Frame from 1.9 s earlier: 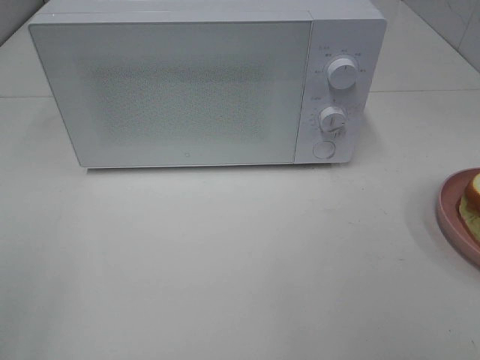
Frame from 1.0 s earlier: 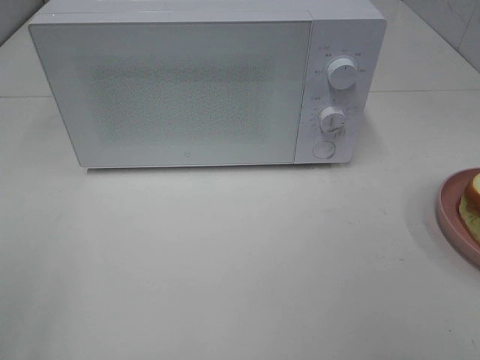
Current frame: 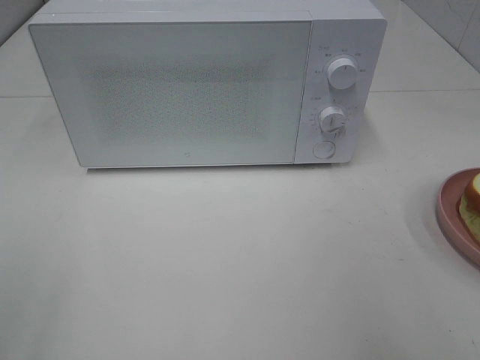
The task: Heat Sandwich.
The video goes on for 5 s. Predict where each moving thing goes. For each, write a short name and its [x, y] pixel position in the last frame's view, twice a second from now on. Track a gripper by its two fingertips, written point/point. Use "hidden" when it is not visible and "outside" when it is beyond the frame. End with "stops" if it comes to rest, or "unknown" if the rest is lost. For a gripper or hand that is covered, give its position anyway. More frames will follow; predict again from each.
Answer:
black robot gripper: outside outside [446, 118]/[448, 103] [415, 100]/[418, 87] [404, 111]/[409, 98] [367, 141]/[371, 130] [351, 165]/[355, 154] [339, 183]/[343, 173] [352, 165]/[360, 158] [363, 168]/[366, 172] [365, 177]/[364, 187]

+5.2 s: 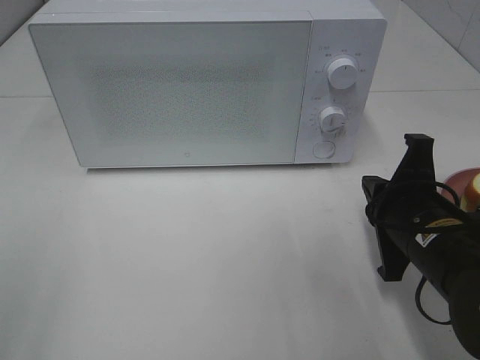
white microwave door: [180, 94] [180, 94] [180, 94] [180, 94] [180, 94] [172, 108] [150, 143] [115, 169] [108, 173] stops
black robot gripper: [364, 178]/[363, 188] [348, 168]/[348, 176] [333, 158]/[332, 165] [321, 149]/[321, 155] [320, 147]/[320, 153] [319, 147]/[319, 153] [319, 146]/[319, 152] [319, 146]/[319, 152] [320, 145]/[320, 151] [323, 144]/[323, 150] [327, 149]/[329, 154]

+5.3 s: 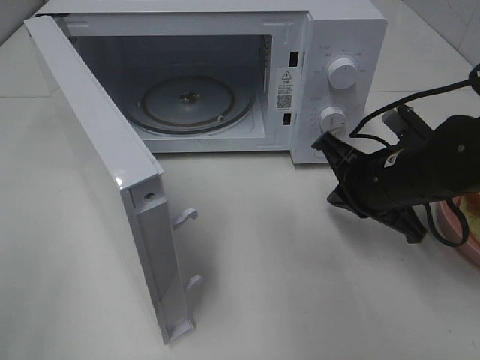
pink plate with sandwich: [478, 219] [478, 219] [478, 219] [478, 219] [478, 219] [478, 219] [478, 219] [478, 219] [478, 218] [478, 214] [478, 206]
black robot gripper: [330, 152]/[332, 156] [359, 197]/[364, 194] [397, 232]/[407, 223] [447, 234]/[461, 216] [439, 223]/[466, 208] [430, 238]/[465, 215] [422, 253]/[463, 222] [442, 253]/[462, 232] [453, 249]/[462, 235] [466, 248]/[475, 234] [467, 243]/[475, 230]

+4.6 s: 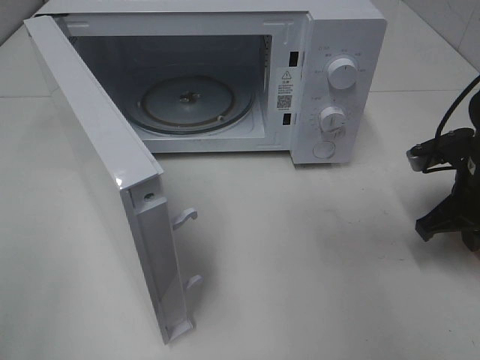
pink plate with sandwich: [478, 213] [478, 205] [478, 196] [478, 187] [456, 189] [433, 191] [391, 189] [341, 186] [293, 189] [274, 196] [268, 192]
black robot gripper: [469, 248]/[478, 234] [466, 242]/[474, 229] [463, 236]/[470, 223] [459, 230]/[467, 218] [434, 235]/[440, 222] [409, 240]/[414, 227] [382, 237]/[385, 224] [356, 232]/[357, 219] [334, 232]/[336, 218] [324, 236]/[326, 222] [329, 222]/[330, 209]

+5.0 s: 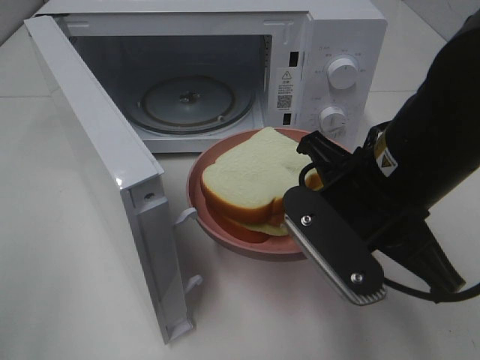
pink plate with sandwich: [268, 192] [254, 180] [232, 166] [205, 151] [187, 143] [175, 133] [167, 117] [167, 107] [170, 98] [179, 92] [183, 96]
black robot gripper: [329, 222]/[330, 209] [318, 207]/[319, 194] [293, 189]/[295, 177] [262, 170]/[263, 159] [241, 159]/[243, 148] [223, 147]/[225, 137] [210, 133]/[211, 122] [202, 123]/[203, 113] [200, 117]/[202, 108] [203, 115]/[204, 106] [203, 124]/[205, 101]

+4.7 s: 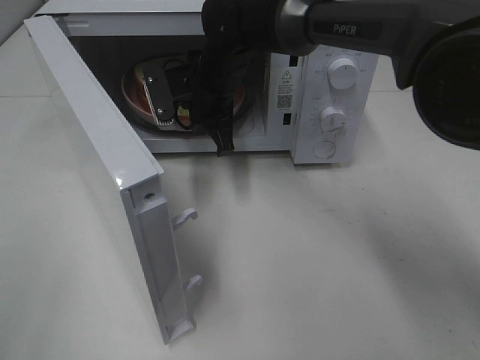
black robot gripper: [205, 115]/[206, 105] [202, 130]/[204, 99] [206, 135]/[208, 97] [216, 140]/[219, 99] [234, 147]/[237, 104] [258, 162]/[263, 118] [294, 187]/[301, 141] [360, 215]/[373, 169] [413, 236]/[431, 191] outside outside

